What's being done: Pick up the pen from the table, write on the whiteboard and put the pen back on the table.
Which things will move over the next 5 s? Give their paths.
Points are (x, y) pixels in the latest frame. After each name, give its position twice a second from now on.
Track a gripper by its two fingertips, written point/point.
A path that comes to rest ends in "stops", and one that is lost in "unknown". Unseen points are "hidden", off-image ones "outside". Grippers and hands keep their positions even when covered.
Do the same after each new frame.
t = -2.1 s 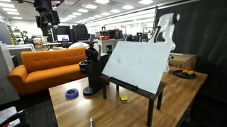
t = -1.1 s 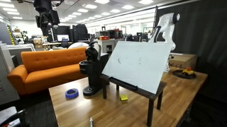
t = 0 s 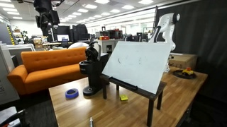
gripper: (55, 34)/(46, 36) (55, 34)/(46, 36) (55, 34)/(46, 36) (55, 34)/(46, 36) (55, 34)/(46, 36) (55, 34)/(46, 36) (56, 34)/(46, 36) (58, 42)/(47, 43) (67, 53)/(54, 53) (80, 65)/(65, 64) (89, 75)/(72, 73)

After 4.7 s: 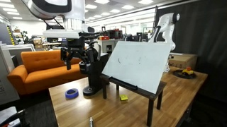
gripper: (86, 71)/(69, 69) (90, 76)/(74, 74) (90, 75)/(73, 74) (89, 84)/(71, 84) (97, 94)/(78, 96) (101, 100)/(83, 103) (100, 101)/(82, 104) (96, 115)/(78, 119) (99, 121)/(81, 126) (99, 125)/outside (99, 126)/outside

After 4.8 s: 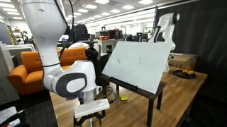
white marker pen: (92, 125) (92, 125) (92, 125) (92, 126) (88, 123) (85, 120) (81, 117) (78, 112) (80, 104) (85, 94) (89, 88)
gripper: (99, 125)/outside (100, 126)/outside outside outside outside outside (84, 122)/(81, 123) (80, 116)/(76, 116) (80, 108)/(76, 108) (82, 98)/(79, 97) (86, 91)/(84, 90)

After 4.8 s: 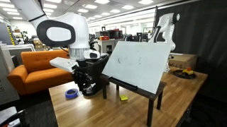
white marker pen: (87, 89) (91, 85) (93, 83) (93, 83) (93, 83) (95, 77) (100, 64) (104, 59) (107, 61) (110, 63) (112, 64)
gripper: (84, 94)/(82, 93) (88, 88)/(86, 87) (89, 87)/(87, 86) (89, 87)/(87, 86) (89, 87)/(87, 86) (92, 83)/(90, 81) (97, 66)/(95, 65) (102, 59)/(100, 58) (109, 62)/(107, 61) (110, 67)/(108, 66) (109, 66)/(107, 65)

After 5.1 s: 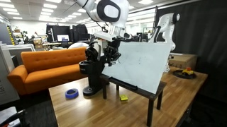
white marker pen: (112, 64) (114, 64) (115, 64) (116, 65) (117, 66) (121, 67) (126, 66) (127, 63) (123, 64) (111, 63) (110, 62)
gripper: (109, 66)/(107, 65) (111, 67)/(109, 65) (113, 67)/(111, 66) (114, 67)/(112, 66) (114, 69)/(112, 67) (119, 70)/(117, 69) (124, 69)/(122, 68) (126, 65)/(123, 64) (122, 67)/(120, 66) (109, 66)/(107, 65) (108, 64)/(106, 63)

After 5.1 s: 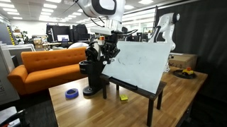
white marker pen: (110, 61) (112, 64) (115, 66) (119, 68) (124, 68) (129, 69) (133, 68) (136, 68) (127, 65) (116, 62) (105, 59)
gripper: (108, 64)/(106, 63) (110, 67)/(108, 66) (113, 69)/(111, 68) (117, 70)/(115, 70) (122, 71)/(119, 70) (126, 72)/(124, 71) (132, 73)/(129, 72) (135, 71)/(132, 70) (133, 71)/(131, 69) (114, 67)/(112, 65) (103, 62)/(100, 61)

